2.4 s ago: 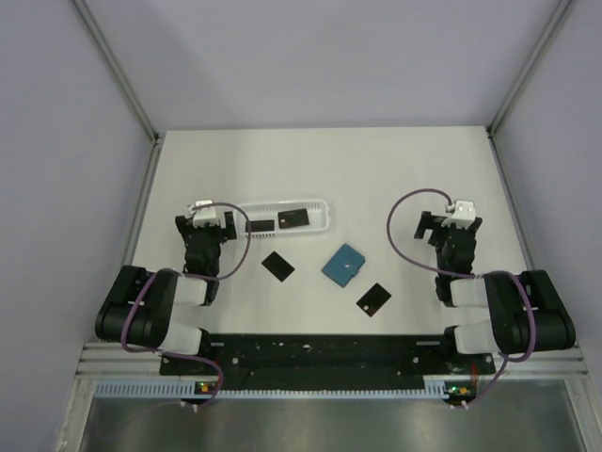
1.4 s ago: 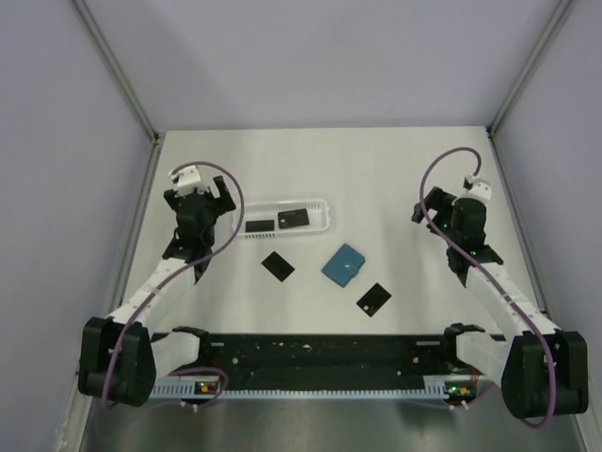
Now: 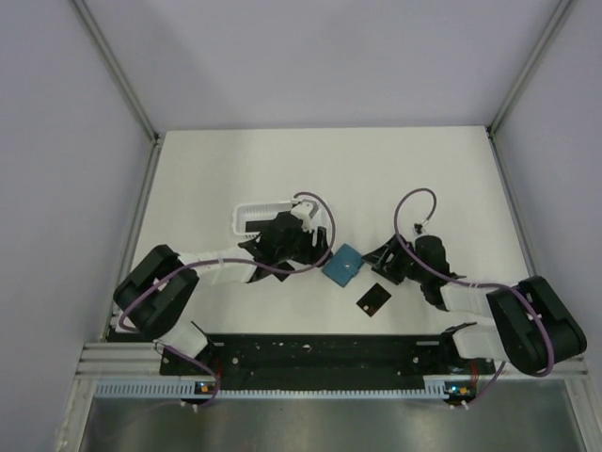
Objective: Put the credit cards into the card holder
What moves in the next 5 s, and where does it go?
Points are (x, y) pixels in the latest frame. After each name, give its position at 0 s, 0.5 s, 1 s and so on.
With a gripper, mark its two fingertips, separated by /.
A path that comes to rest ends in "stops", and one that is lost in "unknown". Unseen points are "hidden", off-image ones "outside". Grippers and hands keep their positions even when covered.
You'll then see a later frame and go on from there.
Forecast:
robot's left gripper: (312, 248)/(332, 254) (323, 256)/(340, 261) (329, 261)/(345, 265) (335, 267)/(349, 270) (341, 272)/(348, 274) (343, 270)/(346, 270) (343, 273)/(346, 274) (342, 274)/(344, 275) (339, 273)/(342, 274) (337, 270)/(340, 271) (335, 265)/(338, 266)
robot's right gripper: (362, 258)/(372, 267) (359, 257)/(367, 265) (357, 256)/(364, 264) (355, 258)/(359, 262) (355, 259)/(359, 263) (364, 264)/(371, 269) (356, 269)/(366, 273) (349, 268)/(360, 272) (344, 269)/(355, 274) (344, 269)/(354, 272) (346, 266)/(357, 269)

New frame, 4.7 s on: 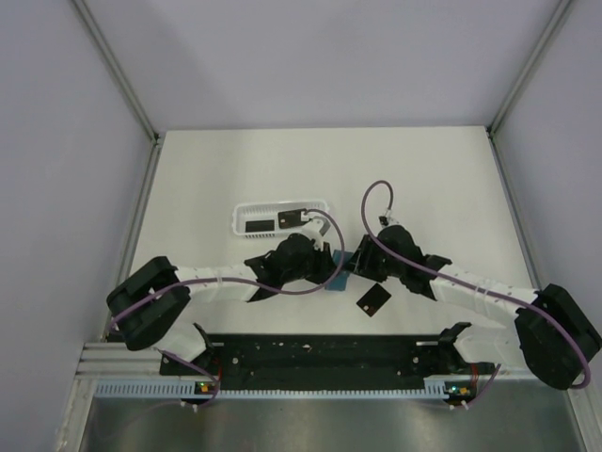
black credit card: (373, 299) (373, 299) (373, 299) (373, 299) (373, 299) (372, 302) (365, 309) (360, 317) (356, 321) stops
robot's left gripper: (336, 268)/(339, 269) (335, 254)/(337, 255) (339, 260)/(342, 261) (325, 259)/(347, 264) (315, 269)/(336, 274) (314, 288)/(332, 293) (322, 291)/(335, 296) (326, 296)/(337, 301) (330, 305)/(340, 310) (332, 308)/(341, 313) (335, 309)/(343, 314)
robot's right gripper: (344, 268)/(355, 271) (360, 278)/(371, 280) (367, 264)/(381, 267) (370, 271)/(390, 276) (382, 283)/(397, 287) (373, 285)/(385, 287) (363, 291)/(373, 292) (359, 300)/(368, 301) (353, 303)/(361, 304) (362, 295)/(371, 298) (372, 319)/(383, 324)

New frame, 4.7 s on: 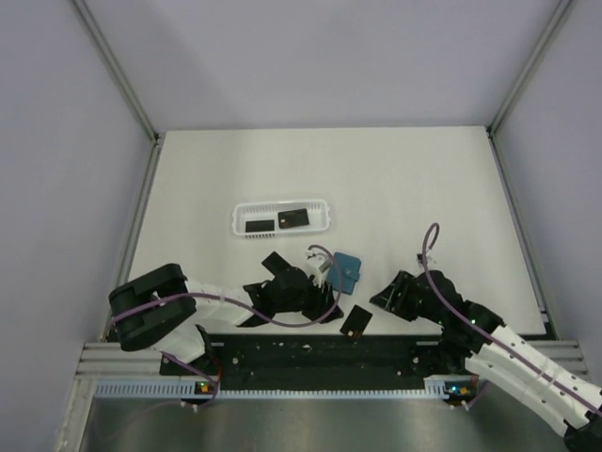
black credit card: (356, 322) (356, 322) (356, 321) (357, 321) (354, 317) (343, 305) (332, 293) (332, 292) (334, 297) stops
robot's left gripper: (335, 309)/(343, 313) (336, 311)/(343, 315) (340, 316)/(344, 318) (347, 326)/(350, 328) (343, 320)/(348, 323) (318, 283)/(338, 295) (313, 282)/(328, 297) (323, 293)/(326, 297) (329, 300)/(329, 300) (330, 304)/(330, 304) (324, 292)/(332, 305)
robot's right gripper: (371, 300)/(381, 305) (366, 325)/(378, 330) (359, 328)/(369, 335) (356, 331)/(364, 337) (362, 329)/(362, 329) (356, 317)/(356, 317) (336, 308)/(336, 308) (336, 306)/(336, 306) (336, 305)/(338, 302) (339, 298)/(340, 295) (339, 295)/(339, 295)

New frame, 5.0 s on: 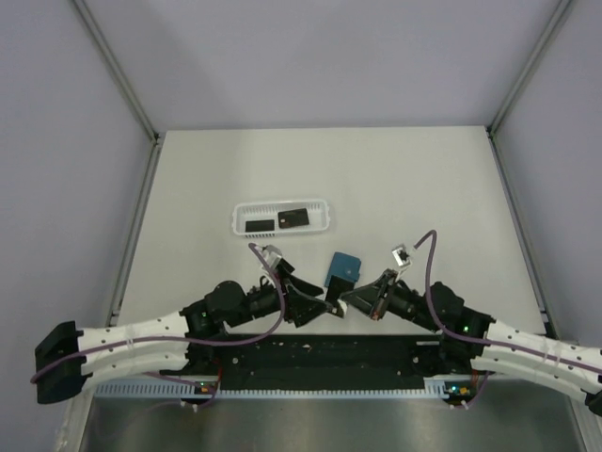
blue card holder: (343, 273) (343, 273) (343, 273) (343, 273) (343, 273) (343, 273) (343, 273) (343, 273) (343, 272) (351, 266) (358, 260)
black credit card: (338, 297) (350, 280) (360, 276) (346, 271) (350, 273) (363, 279) (371, 285) (369, 286) (372, 289) stops
robot's left gripper: (322, 290)/(332, 304) (299, 276)/(322, 285) (295, 278)/(319, 286) (297, 284)/(321, 291) (298, 283)/(321, 291) (296, 284)/(319, 291) (321, 280)/(321, 280) (352, 284)/(352, 284) (361, 286)/(361, 286) (347, 279)/(347, 279) (335, 264)/(335, 264)
robot's right gripper: (340, 295)/(340, 295) (354, 277)/(354, 277) (362, 273)/(362, 273) (340, 260)/(340, 260) (352, 263)/(352, 263) (366, 273)/(366, 273) (374, 279)/(374, 279) (373, 282)/(373, 282) (376, 286)/(376, 286) stops

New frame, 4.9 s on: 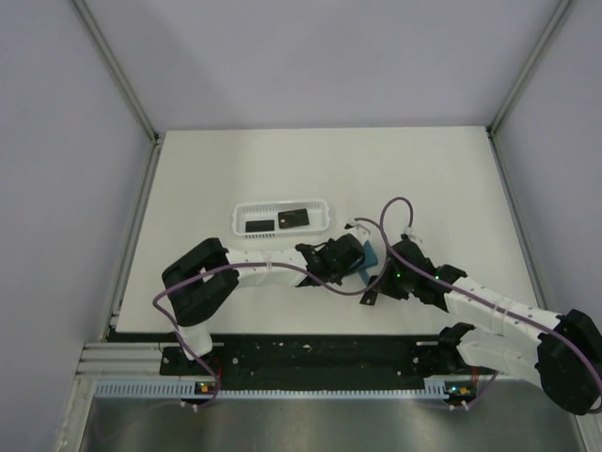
blue card holder: (357, 260) (360, 262) (362, 264) (364, 266) (364, 266) (364, 266) (356, 266) (347, 271) (345, 270) (335, 269) (323, 268)
black credit card: (372, 291) (379, 293) (385, 294) (390, 291) (389, 282) (383, 279) (373, 277) (365, 274) (361, 273) (344, 270) (330, 266)
robot's left gripper: (335, 268)/(335, 268) (336, 226)/(336, 226) (346, 248)/(346, 248) (341, 275)/(341, 275) (331, 255)/(331, 255) (340, 252)/(340, 252) (344, 261)/(344, 261) (327, 283)/(327, 283) (321, 283)/(321, 283) (313, 285)/(313, 285) (308, 285)/(308, 285)
robot's right gripper: (376, 288)/(376, 288) (383, 290)/(383, 290) (391, 293)/(391, 293) (395, 288)/(395, 288) (391, 277)/(391, 277) (387, 277)/(387, 277) (373, 274)/(373, 274) (366, 272)/(366, 272) (361, 271)/(361, 271) (343, 266)/(343, 266) (327, 262)/(327, 262)

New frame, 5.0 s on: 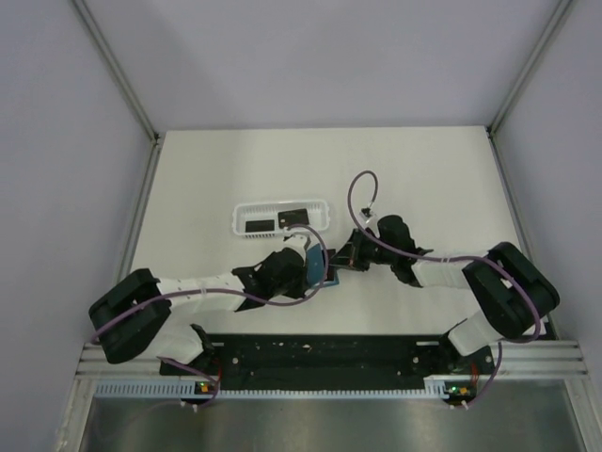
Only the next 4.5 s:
blue card holder: (322, 267) (316, 267) (311, 268) (309, 268) (302, 268) (296, 268) (297, 267) (301, 268) (313, 278) (324, 287)
black credit card: (329, 266) (324, 264) (319, 265) (318, 265) (318, 266) (321, 268) (326, 268) (333, 269) (346, 269) (357, 270)
robot's left gripper: (308, 285)/(308, 285) (315, 280)/(315, 280) (322, 277)/(322, 277) (322, 271)/(322, 271) (308, 269)/(308, 269) (297, 268)/(297, 268) (285, 255)/(285, 255) (290, 259)/(290, 259) (312, 282)/(312, 282) (321, 290)/(321, 290)
robot's right gripper: (327, 262)/(327, 262) (323, 261)/(323, 261) (318, 261)/(318, 261) (317, 261)/(317, 261) (317, 262)/(317, 262) (320, 267)/(320, 267) (328, 267)/(328, 267) (335, 267)/(335, 267) (351, 270)/(351, 270) (357, 266)/(357, 266)

